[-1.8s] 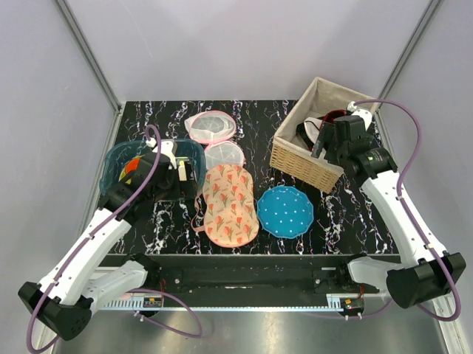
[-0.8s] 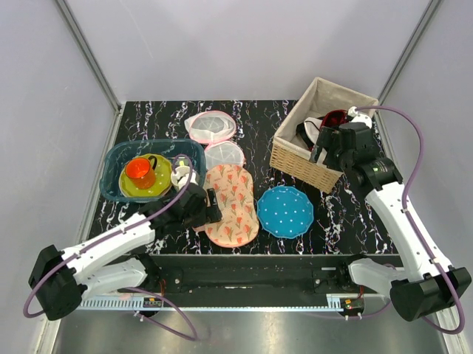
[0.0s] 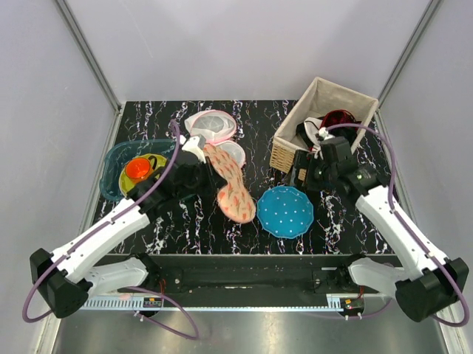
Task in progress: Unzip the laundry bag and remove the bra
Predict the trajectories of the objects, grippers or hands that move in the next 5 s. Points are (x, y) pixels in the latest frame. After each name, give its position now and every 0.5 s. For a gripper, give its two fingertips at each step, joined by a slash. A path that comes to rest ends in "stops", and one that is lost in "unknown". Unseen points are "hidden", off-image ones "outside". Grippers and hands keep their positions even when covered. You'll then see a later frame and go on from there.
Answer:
peach floral laundry bag: (230, 184) (245, 195) (247, 198) (253, 198) (259, 195) (254, 201) (254, 218) (260, 213) (260, 209) (262, 210) (266, 212)
robot's left gripper: (226, 182)/(226, 182) (237, 196)/(249, 192) (212, 165)/(233, 160) (184, 187)/(208, 180) (158, 193)/(183, 182) (167, 192)/(191, 181) (189, 189)/(211, 183) (204, 189)/(221, 197) (200, 189)/(218, 189) (213, 175)/(227, 161) (229, 191)/(243, 176)
robot's right gripper: (284, 180)/(308, 184) (270, 192)/(292, 201) (279, 203)/(302, 211) (231, 218)/(255, 206) (219, 211)/(232, 198) (241, 200)/(241, 200) (248, 206)/(248, 206) (260, 192)/(260, 192) (251, 191)/(251, 191) stops

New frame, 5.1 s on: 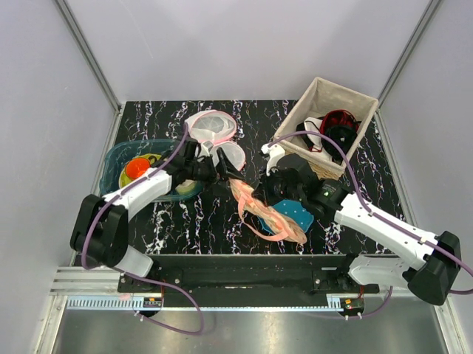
peach floral laundry bag: (267, 212) (262, 189) (246, 178) (239, 182) (241, 186) (240, 190) (266, 175) (259, 186) (258, 200) (260, 202) (259, 206)
robot's left gripper: (231, 194)/(244, 178) (239, 167)/(239, 167) (225, 156)/(225, 156) (217, 162)/(217, 162) (219, 164)/(219, 164) (216, 160)/(221, 169) (214, 127)/(230, 139) (218, 149)/(233, 157) (227, 146)/(238, 166) (239, 171)/(239, 173) (243, 177)/(243, 177)
robot's right gripper: (254, 194)/(254, 194) (247, 190)/(270, 181) (267, 145)/(291, 138) (248, 182)/(260, 168) (244, 170)/(247, 162) (242, 161)/(242, 161) (267, 154)/(267, 154) (259, 159)/(259, 159) (251, 173)/(251, 173) stops

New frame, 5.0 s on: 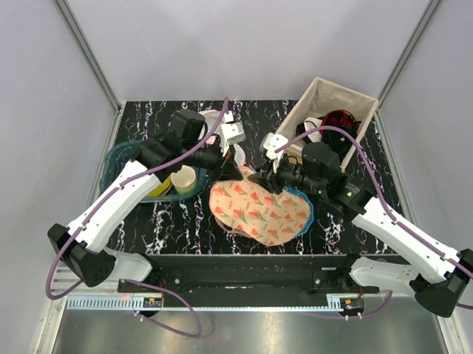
peach floral laundry bag: (259, 206) (253, 186) (256, 181) (267, 181) (271, 181) (271, 181) (271, 181) (271, 182) (265, 182) (261, 185) (255, 190)
robot's left gripper: (242, 176)/(242, 176) (230, 167)/(230, 167) (231, 162)/(231, 162) (218, 139)/(233, 166) (245, 141)/(258, 147) (255, 151)/(263, 152) (255, 153)/(261, 154) (255, 155)/(255, 155) (242, 151)/(242, 151) (213, 148)/(213, 148) (218, 157)/(218, 157)
robot's right gripper: (248, 177)/(252, 171) (254, 174)/(271, 152) (246, 175)/(249, 169) (260, 163)/(260, 163) (268, 162)/(268, 162) (268, 163)/(268, 163) (268, 163)/(268, 163) (267, 163)/(267, 163) (263, 163)/(263, 163) (261, 166)/(261, 166) (261, 173)/(261, 173)

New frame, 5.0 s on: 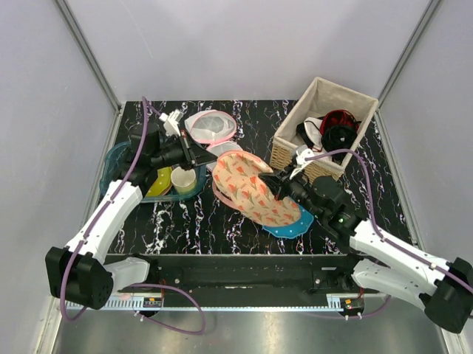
peach floral laundry bag: (254, 189) (261, 206) (225, 193) (230, 196) (239, 188) (235, 192) (231, 198) (233, 195) (248, 195) (247, 190) (246, 186)
robot's left gripper: (218, 158)/(218, 158) (229, 164)/(229, 164) (235, 152)/(235, 152) (238, 155)/(238, 155) (222, 162)/(222, 162) (219, 174)/(219, 174) (224, 172)/(224, 172) (226, 168)/(226, 168) (210, 156)/(210, 156) (205, 170)/(205, 170) (214, 170)/(214, 170)
robot's right gripper: (261, 173)/(261, 173) (251, 178)/(269, 166) (244, 166)/(260, 143) (245, 169)/(245, 169) (278, 174)/(278, 174) (283, 189)/(302, 180) (242, 184)/(258, 168) (228, 181)/(230, 177) (249, 179)/(249, 179) (257, 172)/(257, 172) (248, 168)/(248, 168)

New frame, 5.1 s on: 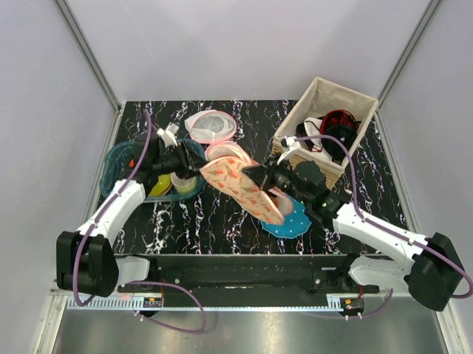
peach floral laundry bag: (245, 184) (254, 199) (252, 204) (251, 207) (252, 207) (252, 209) (252, 213) (246, 214) (245, 215) (242, 214) (240, 215)
orange bra: hidden hidden hidden hidden hidden hidden (250, 212) (244, 214) (241, 215) (241, 211) (250, 191)
robot's left gripper: (210, 169)/(214, 165) (205, 170)/(222, 166) (231, 207)/(247, 206) (241, 214)/(260, 215) (253, 211)/(265, 211) (253, 212)/(253, 212) (229, 214)/(229, 214) (215, 220)/(215, 220) stops
robot's right gripper: (245, 169)/(245, 169) (252, 180)/(252, 180) (250, 183)/(250, 183) (250, 184)/(250, 184) (251, 185)/(251, 185) (244, 182)/(263, 186) (248, 174)/(269, 175) (242, 212)/(258, 211) (235, 206)/(250, 204) (236, 211)/(236, 211) (250, 176)/(250, 176)

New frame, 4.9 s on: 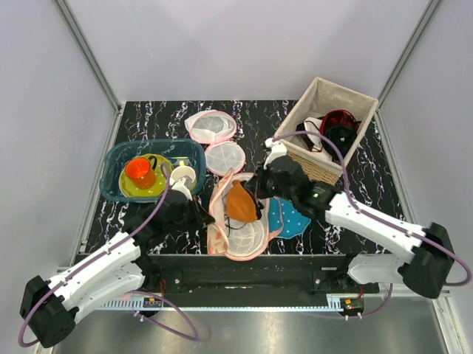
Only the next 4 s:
peach floral laundry bag: (240, 215) (240, 215) (239, 212) (234, 195) (231, 180) (231, 186) (230, 190) stops
orange bra: (242, 204) (285, 134) (332, 121) (330, 133) (327, 144) stops
robot's left gripper: (213, 219)/(213, 219) (213, 219)/(213, 219) (216, 206)/(216, 206) (218, 169)/(218, 169) (213, 149)/(213, 149) (205, 162)/(230, 163) (173, 178)/(198, 180) (167, 200)/(192, 197) (167, 198)/(191, 194)
robot's right gripper: (246, 185)/(246, 185) (299, 115)/(299, 115) (343, 98)/(344, 98) (333, 104)/(356, 116) (336, 121)/(361, 131) (327, 140)/(351, 149) (332, 147)/(357, 158) stops

